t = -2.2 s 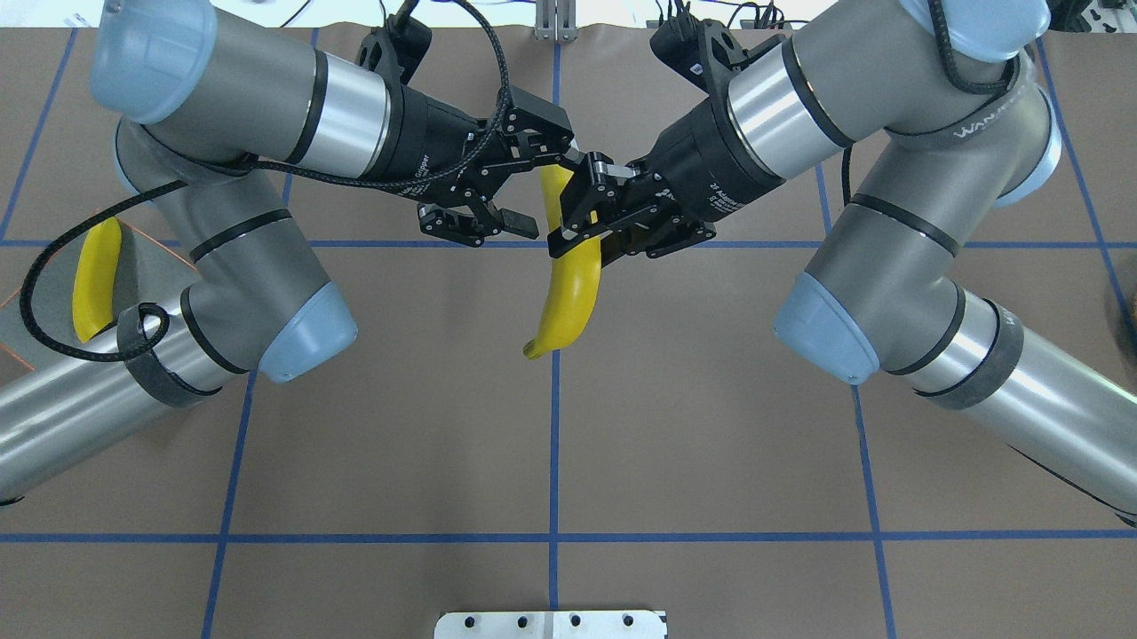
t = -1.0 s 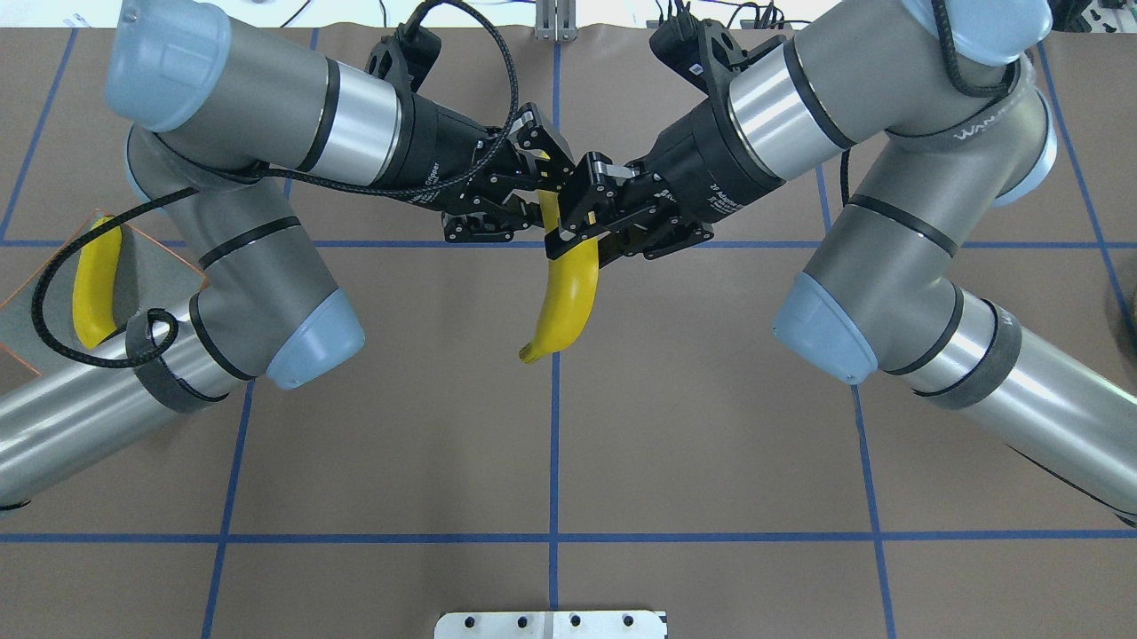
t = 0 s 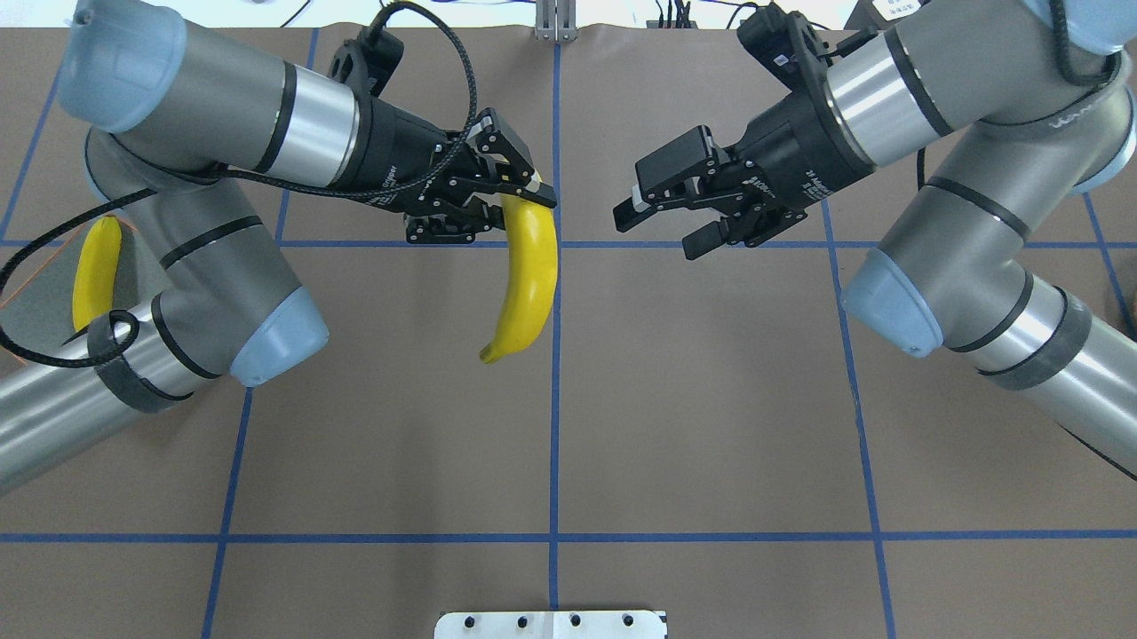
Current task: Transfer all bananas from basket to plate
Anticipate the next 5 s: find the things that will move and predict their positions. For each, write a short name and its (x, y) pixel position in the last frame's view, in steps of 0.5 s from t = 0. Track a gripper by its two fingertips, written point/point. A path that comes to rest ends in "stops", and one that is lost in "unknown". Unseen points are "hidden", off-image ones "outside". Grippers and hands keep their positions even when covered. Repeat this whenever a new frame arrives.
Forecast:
yellow banana: (529, 277) (352, 244) (183, 246) (117, 276) (42, 316) (18, 326) (25, 318) (34, 314) (51, 308) (65, 299) (76, 293)
robot's left gripper: (530, 224)/(554, 200) (353, 201)/(372, 178) (174, 203)/(191, 180) (85, 247)/(106, 229) (22, 289)/(51, 278) (14, 295)/(44, 285) (23, 280)/(53, 271) (29, 273)/(59, 264) (16, 266)/(67, 252) (13, 262)/(84, 243) (29, 250)/(97, 227)
robot's right gripper: (620, 225)/(683, 251) (761, 201)/(812, 231) (856, 192)/(904, 227) (886, 192)/(935, 228) (893, 194)/(942, 228) (898, 197)/(947, 231) (901, 199)/(950, 233) (903, 199)/(951, 233) (904, 198)/(954, 233) (918, 196)/(967, 232) (986, 208)/(1035, 244)

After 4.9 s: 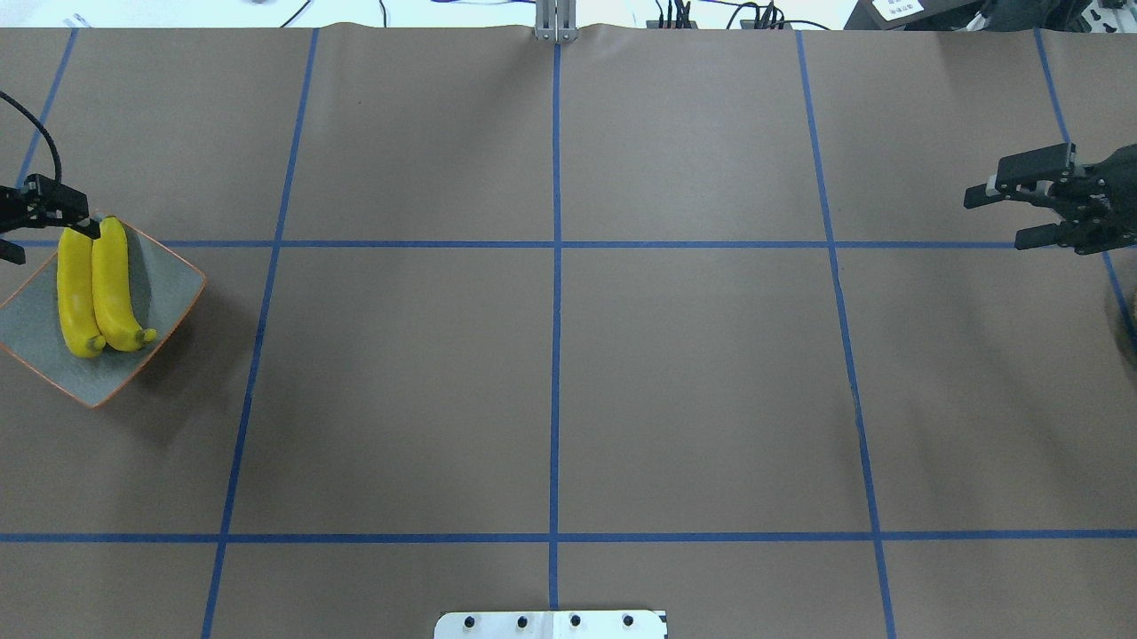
robot's left gripper: (28, 254)/(97, 232) (34, 234)/(100, 207) stops
robot's right gripper: (969, 201)/(1017, 238) (1087, 249)/outside outside outside outside outside outside outside outside outside outside

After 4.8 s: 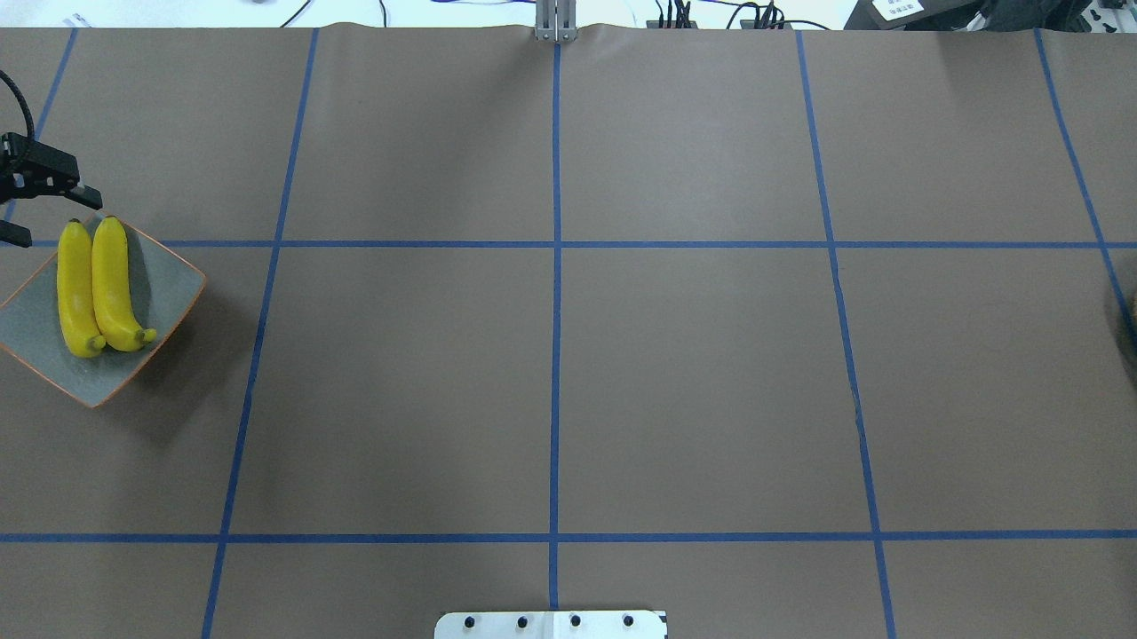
yellow banana: hidden hidden hidden hidden (1048, 131) (836, 168) (690, 200) (604, 225) (559, 206) stops
robot's left gripper: (34, 236)/(99, 202) (36, 235)/(101, 201) (42, 231)/(106, 197) (71, 207)/(134, 170) (184, 177)/(244, 132) (324, 194)/(386, 149) (412, 216)/(479, 172) (468, 199)/(527, 141) (499, 191)/(551, 121) (515, 200)/(563, 127) (524, 196)/(570, 126)
robot's right gripper: outside outside outside outside (1091, 174)/(1118, 176) (812, 186)/(839, 193) (669, 237)/(698, 245) (596, 259)/(626, 270) (550, 241)/(581, 254) (542, 237)/(573, 251) (540, 239)/(571, 253)

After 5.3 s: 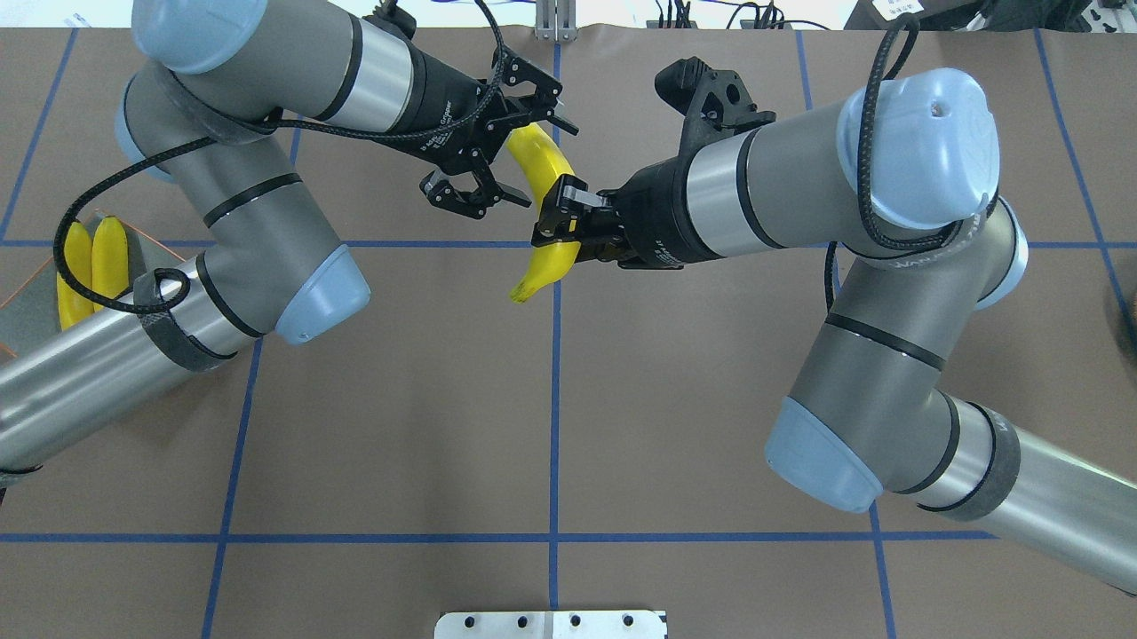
yellow banana: (551, 206) (555, 208) (558, 213) (554, 219) (504, 229) (319, 242) (166, 270) (107, 289) (100, 288) (93, 287) (103, 281)
robot's left gripper: (528, 198)/(571, 133) (532, 198)/(572, 138) (546, 189)/(568, 156) (547, 188)/(565, 160) (508, 199)/(527, 172) (327, 205)/(345, 182) (157, 236)/(177, 220) (84, 263)/(108, 250) (81, 261)/(106, 249) (91, 250)/(117, 239) (99, 243)/(125, 232)
robot's right gripper: (540, 238)/(571, 251) (543, 239)/(574, 252) (544, 243)/(577, 256) (533, 241)/(595, 262) (580, 238)/(653, 265) (670, 226)/(737, 253) (727, 223)/(792, 249) (736, 220)/(801, 245) (741, 222)/(805, 247) stops

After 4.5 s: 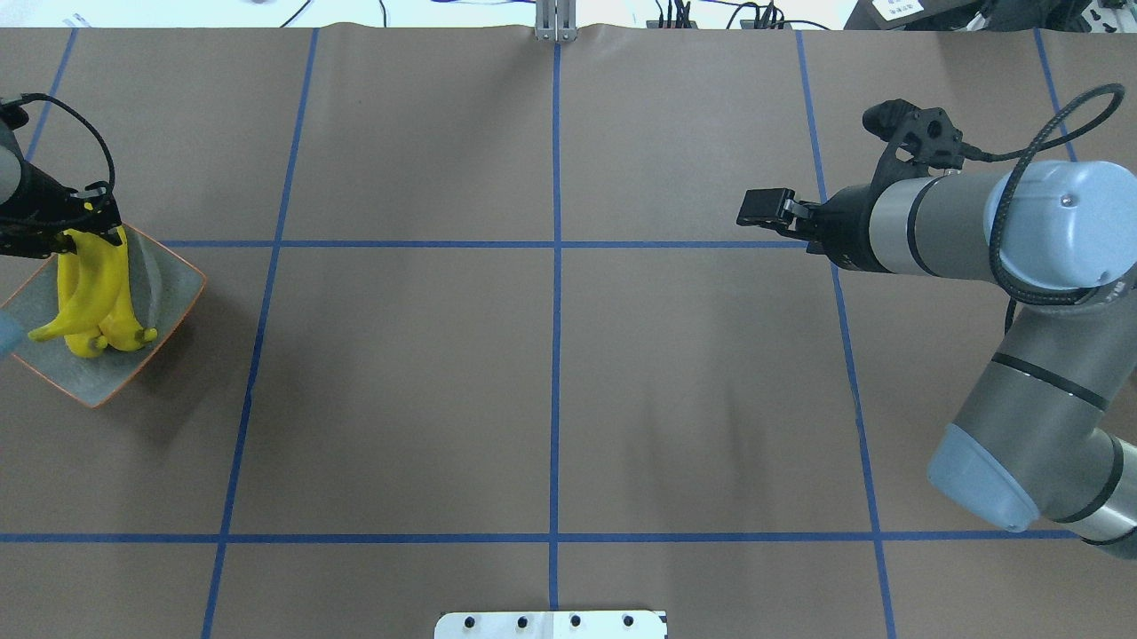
yellow banana: (92, 288) (103, 281) (115, 275) (139, 269) stops
robot's left gripper: (91, 250)/(117, 239) (99, 243)/(125, 232) (109, 237)/(134, 225) (104, 241)/(142, 223) (93, 237)/(159, 206) (114, 215)/(182, 183) (121, 213)/(191, 180) (126, 216)/(195, 183) stops
robot's right gripper: (745, 217)/(809, 243) (747, 216)/(810, 241) (748, 215)/(811, 241) (748, 214)/(812, 240) (752, 214)/(816, 240) (803, 224)/(870, 238) (969, 204)/(1041, 206) outside outside outside outside

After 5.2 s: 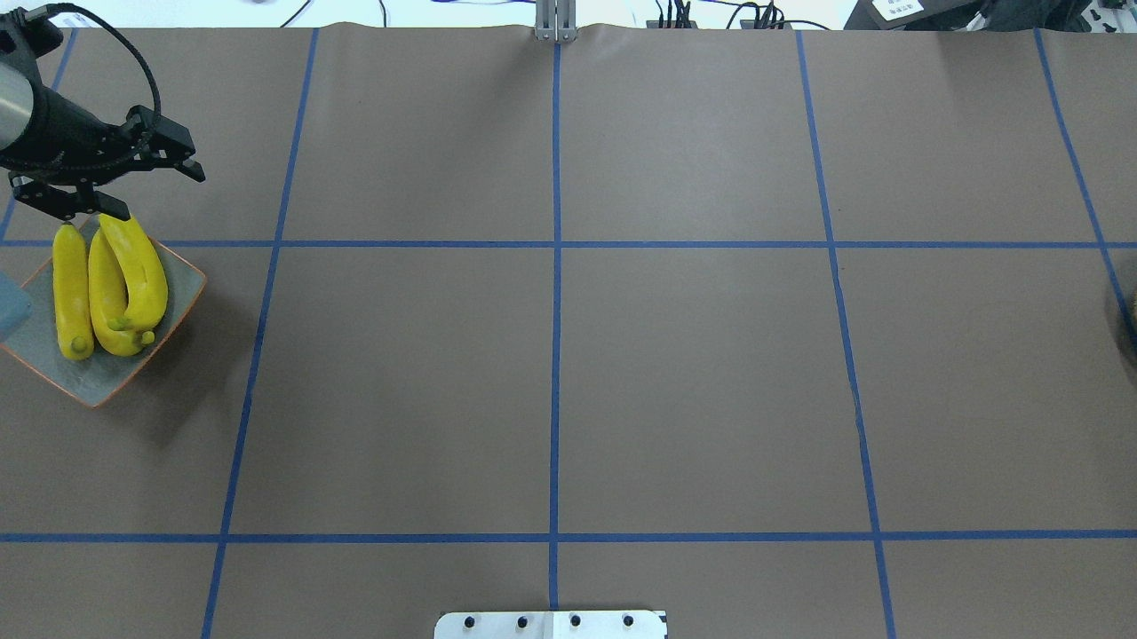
yellow banana: hidden hidden hidden hidden hidden hidden hidden hidden hidden (928, 128) (764, 177)
robot's left gripper: (131, 209)/(200, 175) (129, 208)/(198, 174) (126, 210)/(196, 175) (125, 211)/(194, 177) (125, 212)/(194, 177) (125, 211)/(194, 177) (126, 210)/(195, 176) (136, 208)/(205, 173) (168, 188)/(236, 154) (225, 171)/(290, 136) (315, 165)/(372, 125)
robot's right gripper: outside outside outside outside outside outside outside outside (1135, 156)/outside (915, 152)/(930, 150) (744, 207)/(762, 204)

